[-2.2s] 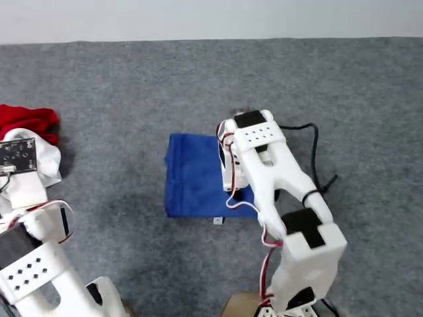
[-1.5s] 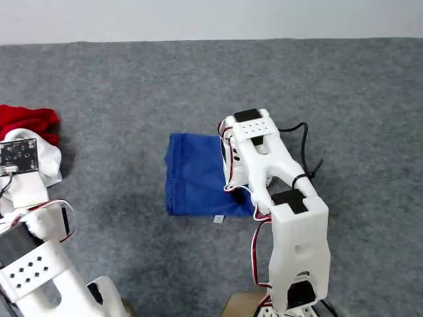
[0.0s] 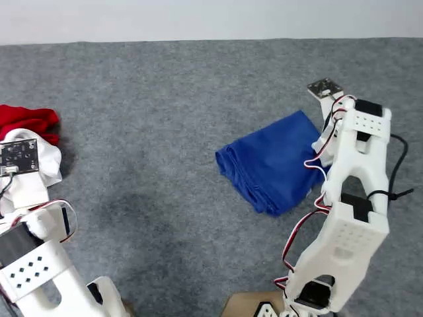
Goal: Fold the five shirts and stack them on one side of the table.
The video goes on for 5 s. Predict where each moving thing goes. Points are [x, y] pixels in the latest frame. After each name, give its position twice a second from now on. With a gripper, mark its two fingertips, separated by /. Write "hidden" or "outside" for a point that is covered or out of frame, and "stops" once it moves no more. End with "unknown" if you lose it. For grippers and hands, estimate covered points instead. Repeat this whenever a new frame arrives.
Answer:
left gripper: [42, 205]/[35, 207] [42, 205]/[35, 207] [42, 205]/[35, 207] [42, 205]/[35, 207] [42, 205]/[35, 207] [42, 205]/[35, 207] [42, 205]/[35, 207] [42, 205]/[35, 207] [42, 205]/[35, 207] [44, 205]/[37, 206] [54, 202]/[47, 203]
right gripper: [324, 160]/[330, 163] [305, 174]/[313, 172] [287, 187]/[296, 182] [278, 194]/[288, 188] [275, 190]/[284, 184] [260, 179]/[267, 174] [255, 178]/[262, 173] [276, 177]/[283, 173] [259, 169]/[266, 164] [234, 160]/[241, 155] [231, 152]/[237, 147]

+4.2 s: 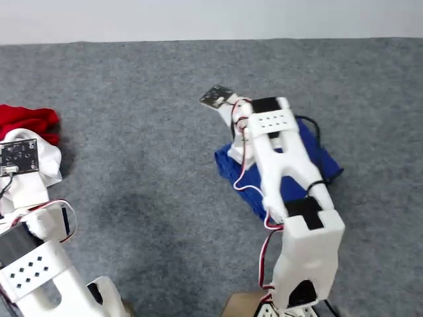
blue folded shirt: [278, 165] [278, 165] [278, 165] [278, 165] [278, 165] [278, 165] [278, 165] [280, 164] [294, 160] [308, 155] [312, 154]
left gripper: [42, 205]/[35, 207] [47, 204]/[40, 205] [56, 201]/[49, 202] [56, 201]/[49, 202] [58, 203]/[52, 203] stops
right gripper: [243, 164]/[250, 159] [231, 157]/[238, 152] [240, 149]/[246, 144] [284, 149]/[294, 147] [323, 171]/[340, 173] [323, 168]/[337, 170] [323, 166]/[335, 168] [325, 163]/[334, 165] [336, 153]/[345, 155] [348, 144]/[355, 145] [336, 143]/[344, 143]

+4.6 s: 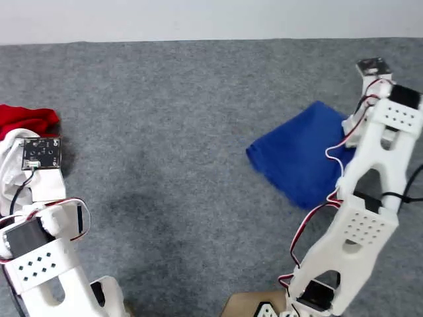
right gripper: [350, 142]/[357, 143] [333, 143]/[341, 143] [316, 145]/[324, 143] [296, 151]/[306, 146] [277, 160]/[288, 153] [280, 152]/[293, 146] [300, 138]/[322, 137] [313, 147]/[345, 154] [323, 158]/[358, 175] [327, 160]/[355, 175] [329, 162]/[348, 172]

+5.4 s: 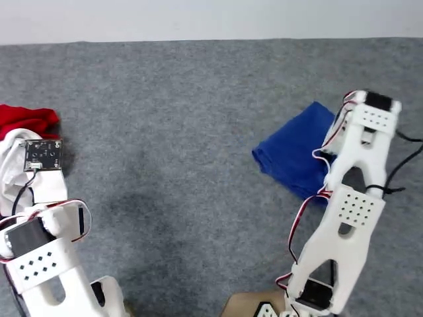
blue folded shirt: [315, 153] [360, 169] [407, 188] [417, 192] stops
left gripper: [60, 205]/[54, 205] [60, 205]/[54, 205] [60, 205]/[54, 205] [59, 204]/[53, 204] [58, 202]/[51, 203] [53, 198]/[47, 199] [36, 179]/[29, 181] [17, 143]/[5, 150] [7, 132]/[0, 142] [3, 137]/[0, 142] [3, 119]/[0, 122]
right gripper: [335, 161]/[342, 166] [385, 166]/[391, 172] outside outside outside outside [408, 199]/[416, 210] [391, 210]/[397, 217] [381, 216]/[387, 221] stops

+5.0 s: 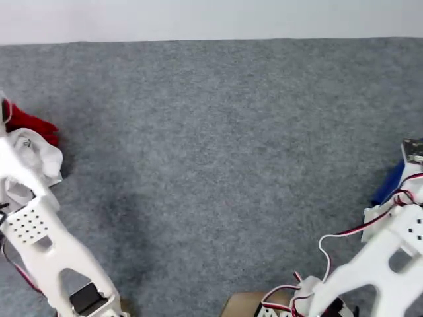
red shirt: [18, 123] [106, 114] [193, 106] [200, 124] [153, 159] [151, 161] [148, 163] stops
white shirt: [25, 166] [31, 158] [36, 149] stops
left gripper: [3, 119]/[0, 122] [85, 83]/[81, 83] [167, 46]/[162, 45] [162, 72]/[155, 69] [99, 140]/[91, 135] [118, 143]/[105, 135] [137, 147]/[119, 135] [162, 168]/[140, 152] [152, 155]/[145, 150] [154, 153]/[143, 144] [156, 166]/[138, 150]
right gripper: [381, 216]/[387, 221] [381, 216]/[387, 221] [381, 216]/[387, 221] [363, 210]/[369, 213] [332, 200]/[338, 200] [318, 198]/[325, 197] [305, 197]/[311, 195] stops

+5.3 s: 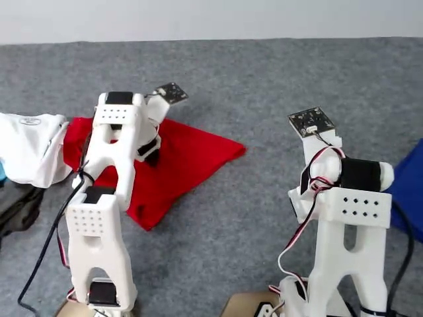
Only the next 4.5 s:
red shirt: [147, 163] [147, 162] [154, 165] [161, 168] stops
left gripper: [153, 164]/[137, 150] [145, 140]/[139, 135] [173, 142]/[167, 137] [201, 144]/[194, 139] [208, 171]/[188, 155] [212, 176]/[196, 162] [210, 169]/[198, 160] [207, 163]/[199, 157] [189, 143]/[183, 139] [171, 151]/[161, 143]
right gripper: [305, 197]/[312, 195] [305, 197]/[311, 195] [305, 197]/[311, 195] [305, 197]/[311, 195] [305, 197]/[311, 195] [302, 202]/[309, 200] [302, 202]/[309, 200] [302, 202]/[309, 200] [286, 198]/[293, 195] [247, 171]/[254, 168]

